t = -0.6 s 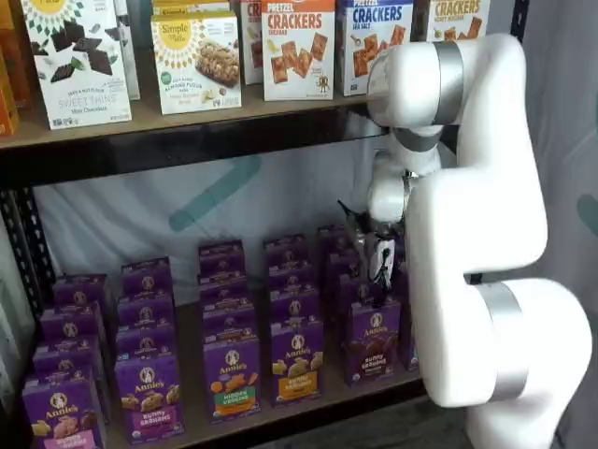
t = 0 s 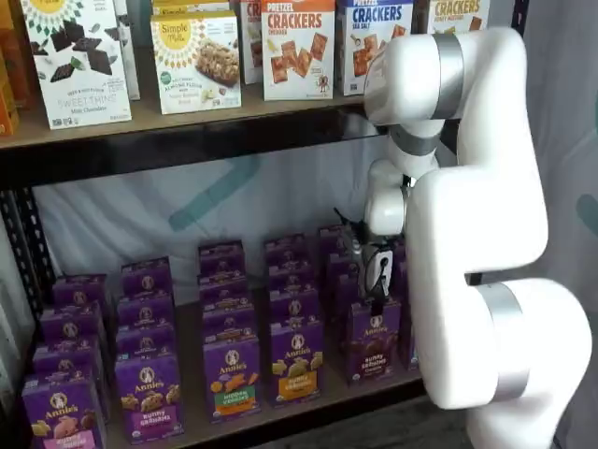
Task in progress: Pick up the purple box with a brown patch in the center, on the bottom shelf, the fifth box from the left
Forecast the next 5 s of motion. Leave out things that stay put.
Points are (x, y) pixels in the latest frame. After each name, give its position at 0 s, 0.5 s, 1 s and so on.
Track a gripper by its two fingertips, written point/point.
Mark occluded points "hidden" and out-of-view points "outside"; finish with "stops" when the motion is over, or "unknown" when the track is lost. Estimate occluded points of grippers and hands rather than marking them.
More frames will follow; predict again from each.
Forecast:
robot gripper: (377, 315)/(368, 297) (378, 318)/(369, 299) (380, 320)/(371, 301) (381, 323)/(372, 304) (381, 327)/(372, 308) (380, 330)/(372, 312) (378, 329)/(373, 317) stops

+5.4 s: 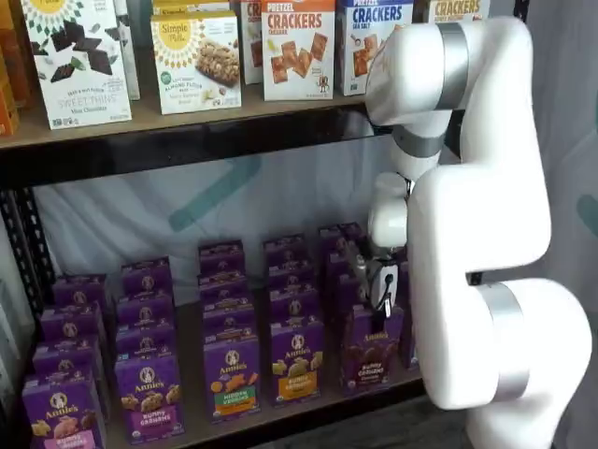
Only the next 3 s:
purple chocolate Bunny Grahams box: (372, 350) (370, 362) (368, 372) (369, 373) (364, 371) (360, 367) (360, 363)
robot gripper: (377, 333)/(374, 324) (374, 344)/(371, 334) (371, 353)/(368, 342) (373, 353)/(369, 343) (368, 352)/(365, 342) (365, 348)/(362, 338) (363, 343)/(361, 333)

